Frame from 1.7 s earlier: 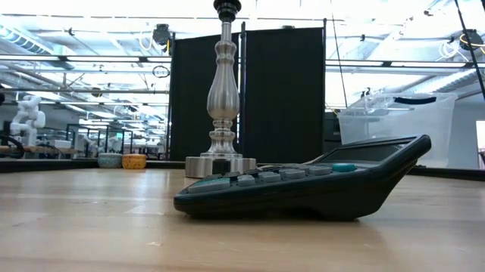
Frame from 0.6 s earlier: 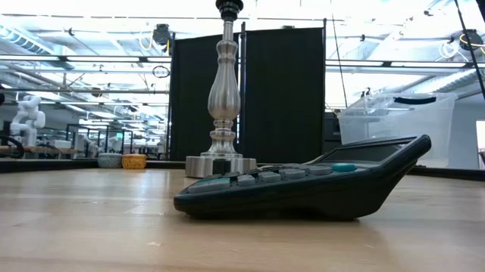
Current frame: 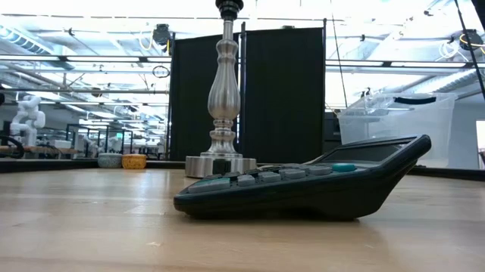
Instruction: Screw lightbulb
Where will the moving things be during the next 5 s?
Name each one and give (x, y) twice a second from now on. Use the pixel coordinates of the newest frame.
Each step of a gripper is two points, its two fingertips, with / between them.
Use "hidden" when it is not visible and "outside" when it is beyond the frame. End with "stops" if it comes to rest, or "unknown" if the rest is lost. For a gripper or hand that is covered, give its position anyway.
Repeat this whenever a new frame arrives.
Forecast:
robot's left gripper: outside outside outside outside (211, 27)/(216, 11) (218, 28)/(221, 19) (232, 36)/(234, 31) (231, 37)/(233, 34) (230, 43)/(232, 40) (239, 53)/(242, 50) (240, 52)/(242, 50)

